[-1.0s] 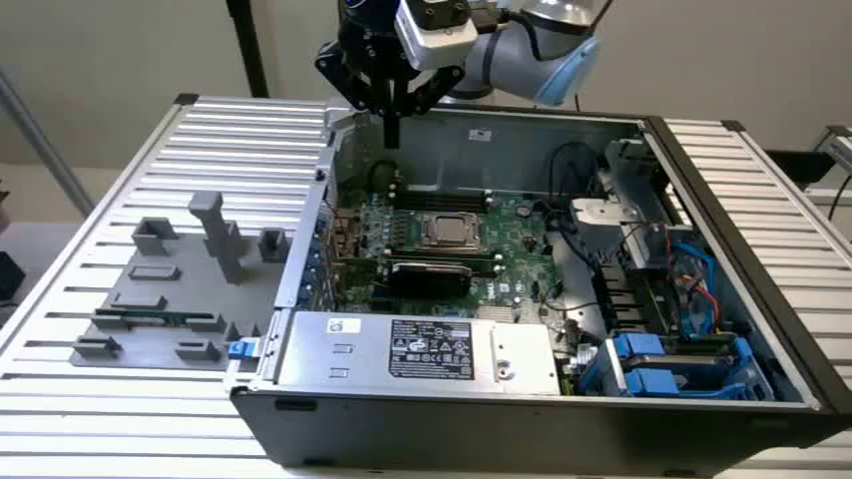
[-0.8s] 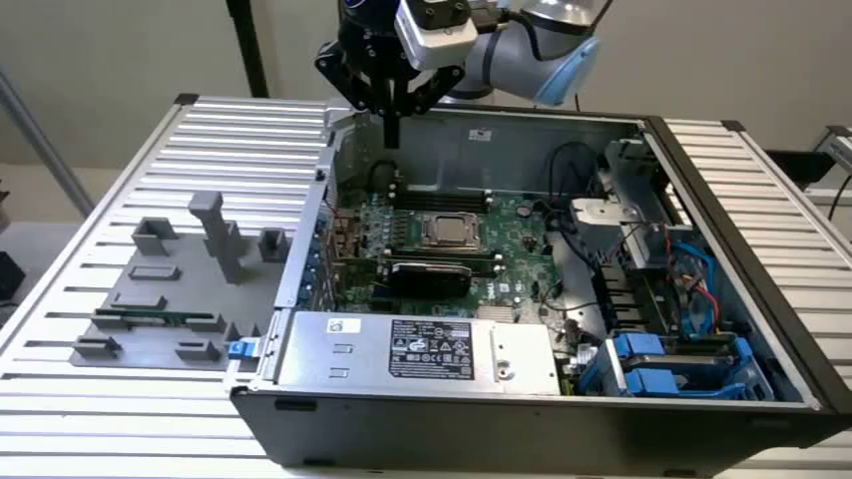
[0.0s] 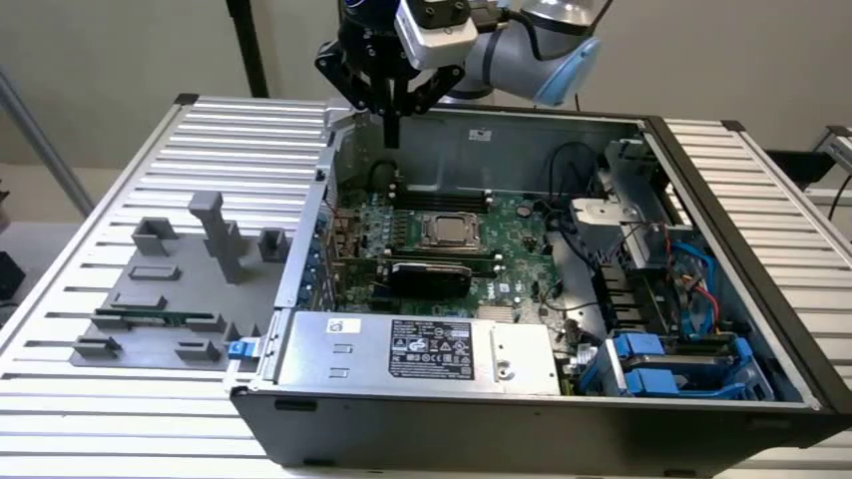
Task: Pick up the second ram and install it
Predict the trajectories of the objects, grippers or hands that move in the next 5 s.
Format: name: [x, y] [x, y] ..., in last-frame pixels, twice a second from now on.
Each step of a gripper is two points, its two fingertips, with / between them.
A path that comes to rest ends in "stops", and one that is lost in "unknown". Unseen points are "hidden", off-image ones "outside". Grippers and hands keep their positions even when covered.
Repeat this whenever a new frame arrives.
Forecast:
gripper: [393, 144]/[393, 144] [392, 144]/[391, 144] [371, 147]/[371, 147] [348, 150]/[347, 150] [324, 154]/[323, 154] [300, 158]/[299, 158] [275, 163]/[275, 163] [251, 169]/[250, 169] [228, 176]/[227, 176] [205, 183]/[204, 183] [182, 191]/[181, 191]

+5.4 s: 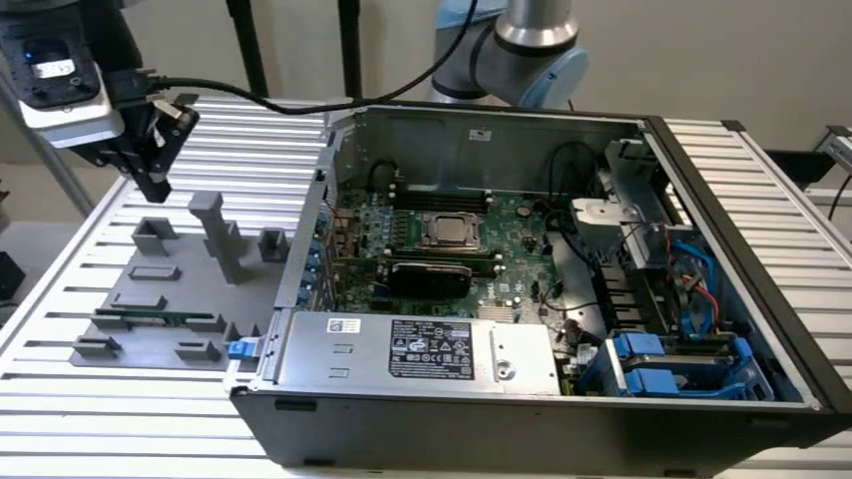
gripper: [164, 197]/[163, 197] [140, 204]/[140, 203] [117, 210]/[117, 210] [108, 212]/[107, 212] stops

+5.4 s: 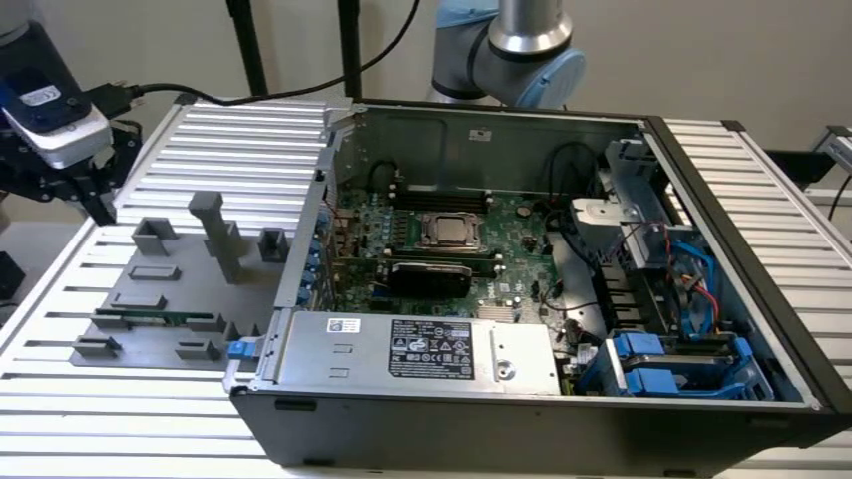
gripper: [109, 219]/[108, 219] [109, 221]/[109, 221] [110, 223]/[109, 223] [110, 226]/[109, 226] [111, 228]/[110, 228] [111, 231]/[111, 231] [112, 234]/[111, 234] [113, 236]/[112, 237] [113, 239]/[113, 240] stops

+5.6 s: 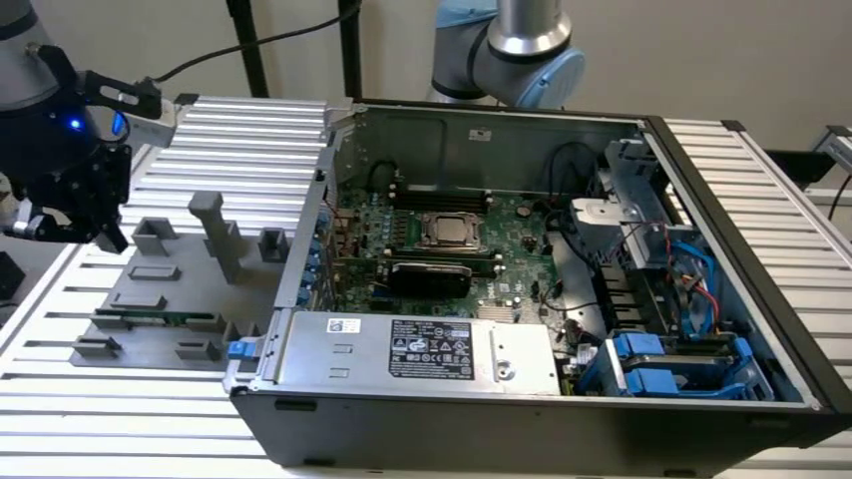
gripper: [116, 249]/[115, 249] [117, 252]/[117, 252] [120, 254]/[120, 254] [123, 258]/[123, 258] [128, 263]/[128, 264] [136, 269]/[136, 270] [140, 274]/[139, 276] [147, 274]/[140, 289] [152, 280]/[142, 300] [155, 288]/[146, 308] [159, 293]/[150, 313]

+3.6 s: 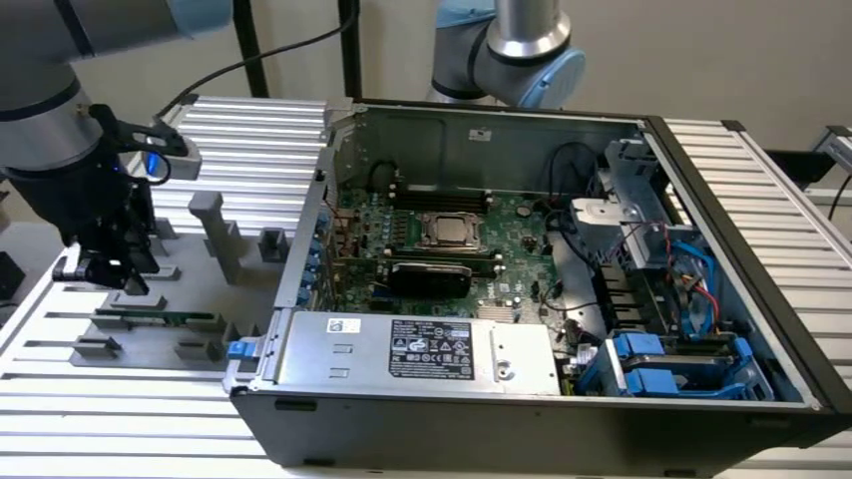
gripper: [149, 273]/[139, 293] [152, 282]/[143, 302] [156, 289]/[147, 309] [160, 294]/[151, 314] [163, 299]/[154, 318] [165, 303]/[157, 323] [167, 307]/[159, 327] stops

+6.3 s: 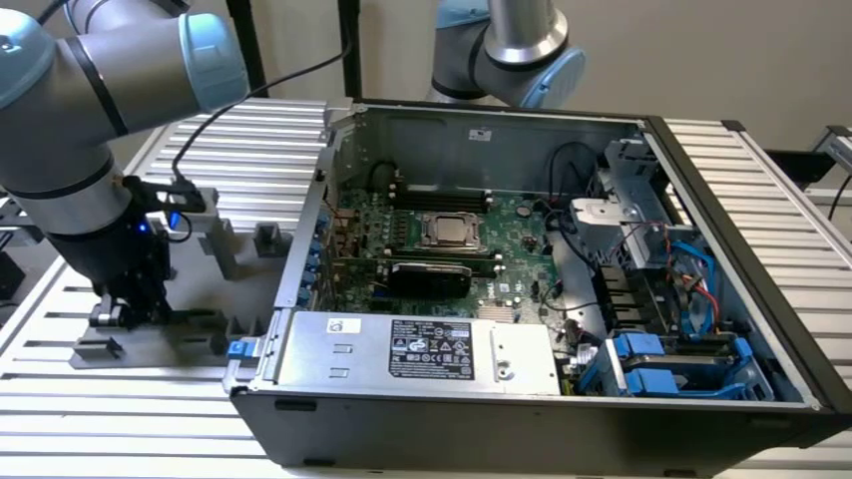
green RAM stick: [154, 315] [154, 316] [154, 317] [154, 317] [151, 312] [146, 306] [140, 296] [133, 284] [126, 271] [121, 259] [116, 246]
gripper: [163, 319]/[162, 322] [163, 319]/[162, 322] [163, 319]/[162, 322] [163, 319]/[162, 322] [161, 317]/[160, 319] [156, 309]/[155, 312] [149, 299]/[148, 302] [141, 287]/[139, 289] [132, 273]/[130, 276] [125, 260]/[123, 263] [123, 248]/[121, 251]

